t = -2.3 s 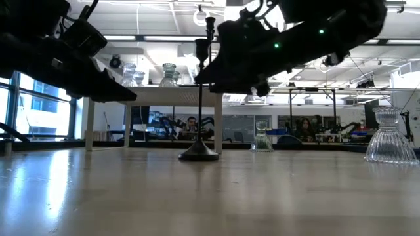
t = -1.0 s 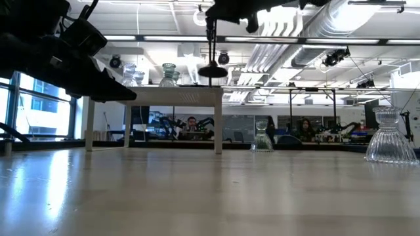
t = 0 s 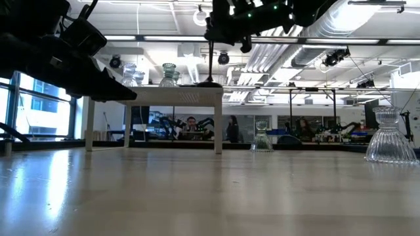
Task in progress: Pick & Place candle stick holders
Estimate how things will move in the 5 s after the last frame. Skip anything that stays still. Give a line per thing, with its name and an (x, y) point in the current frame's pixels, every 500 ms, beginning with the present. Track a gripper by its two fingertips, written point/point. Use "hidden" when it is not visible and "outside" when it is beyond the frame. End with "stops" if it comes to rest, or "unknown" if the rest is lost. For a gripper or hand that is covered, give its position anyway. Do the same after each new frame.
robot's right gripper: (205, 36)/(205, 36) (205, 37)/(205, 38) (205, 32)/(205, 32) (201, 35)/(201, 35) (201, 38)/(203, 39) (201, 30)/(208, 37) (205, 34)/(211, 39) (205, 27)/(207, 28) (199, 33)/(200, 34) stops

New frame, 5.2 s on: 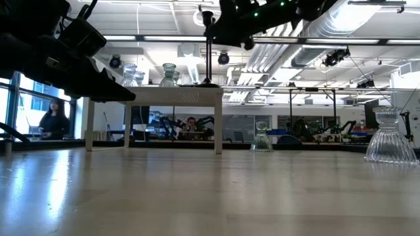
green ribbed glass candle holder: (262, 136) (262, 136) (262, 136) (262, 136) (262, 136) (269, 124) (251, 114) (199, 116) (185, 122) (171, 127) (160, 131)
robot's left gripper: (134, 97)/(130, 95) (135, 97)/(130, 95) (136, 94)/(132, 92) (134, 98)/(130, 97) (134, 98)/(130, 97) (134, 99)/(129, 97) (134, 99)/(130, 97) (134, 99)/(131, 97) (130, 104)/(125, 102) (132, 105)/(128, 102) (143, 104)/(140, 97)
robot's right gripper: (204, 35)/(212, 41) (248, 61)/(251, 62) (264, 101)/(269, 103) (254, 117)/(268, 118) (252, 127)/(265, 129) (255, 127)/(260, 128) (259, 90)/(264, 93) (184, 101)/(193, 104) (160, 116)/(171, 119) (148, 104)/(165, 109) (197, 61)/(201, 64)

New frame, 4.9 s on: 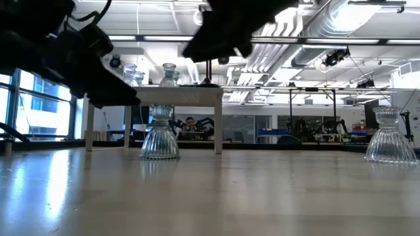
green ribbed glass candle holder: (160, 132) (161, 126) (161, 121) (161, 111) (160, 87) (160, 68) (161, 70) stops
robot's left gripper: (138, 102)/(134, 95) (158, 116)/(160, 111) (173, 116)/(177, 114) (173, 85)/(175, 80) (166, 43)/(171, 39) (165, 60)/(171, 56) (167, 64)/(173, 60) (167, 64)/(173, 60) (167, 64)/(174, 60) (166, 64)/(174, 60) (159, 44)/(166, 39)
robot's right gripper: (183, 57)/(191, 62) (231, 56)/(231, 58) stops

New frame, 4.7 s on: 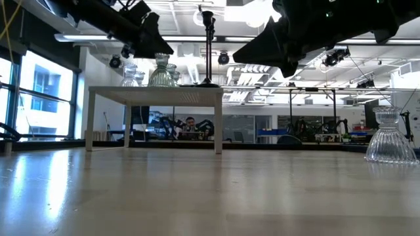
clear ribbed glass candle holder: (390, 135) (390, 135) (390, 135) (390, 135) (388, 135) (378, 135) (265, 114) (188, 112) (152, 126) (138, 131) (138, 131)
robot's left gripper: (165, 58)/(173, 54) (156, 34)/(158, 29) (141, 35)/(140, 34) (144, 53)/(143, 53) (144, 53)/(143, 52) (144, 53)/(143, 52) (135, 68)/(134, 67) (130, 90)/(130, 90) (129, 92)/(129, 92) (126, 101)/(126, 101) (119, 100)/(119, 100)
robot's right gripper: (233, 59)/(233, 59) (237, 52)/(237, 52) (349, 81)/(349, 81) (411, 104)/outside (373, 112)/(392, 111) (363, 126)/(374, 125) (271, 72)/(277, 80) (142, 96)/(150, 98) (128, 111)/(137, 111) (128, 73)/(141, 77) (219, 90)/(220, 90)

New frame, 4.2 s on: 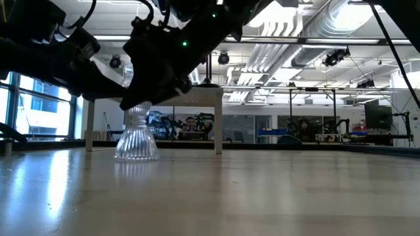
clear ribbed glass candle holder: (138, 131) (138, 131) (138, 131) (138, 131) (139, 131) (140, 131) (127, 88) (114, 45) (111, 48) (116, 63) (118, 70)
robot's left gripper: (129, 93)/(129, 92) (124, 101)/(124, 101) (100, 104)/(98, 102) (117, 107)/(113, 97) (142, 120)/(149, 117) (152, 114)/(155, 113) (143, 64)/(145, 58) (120, 27)/(124, 22) (113, 40)/(119, 38) (118, 57)/(124, 55) (120, 64)/(127, 62)
robot's right gripper: (123, 107)/(137, 108) (169, 75)/(176, 75) (236, 78)/(237, 79) (242, 73)/(242, 73) stops

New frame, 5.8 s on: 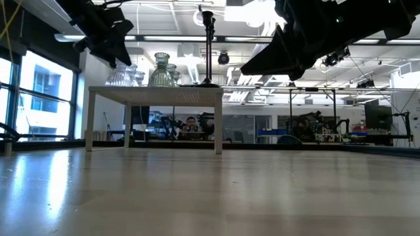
robot's left gripper: (122, 66)/(129, 65) (122, 66)/(129, 65) (120, 67)/(130, 66) (123, 58)/(133, 57) (131, 43)/(135, 41) (137, 43)/(137, 43) (128, 47)/(128, 47) (112, 55)/(112, 55) (108, 64)/(108, 64) (115, 70)/(115, 70) (115, 71)/(115, 71)
robot's right gripper: (241, 72)/(241, 73) (241, 72)/(241, 73) (241, 72)/(241, 73) (241, 73)/(241, 73) (241, 72)/(241, 72) (262, 56)/(262, 56) (315, 50)/(315, 50) (325, 47)/(325, 47) (329, 42)/(329, 42) (322, 57)/(322, 57) (320, 67)/(320, 67)

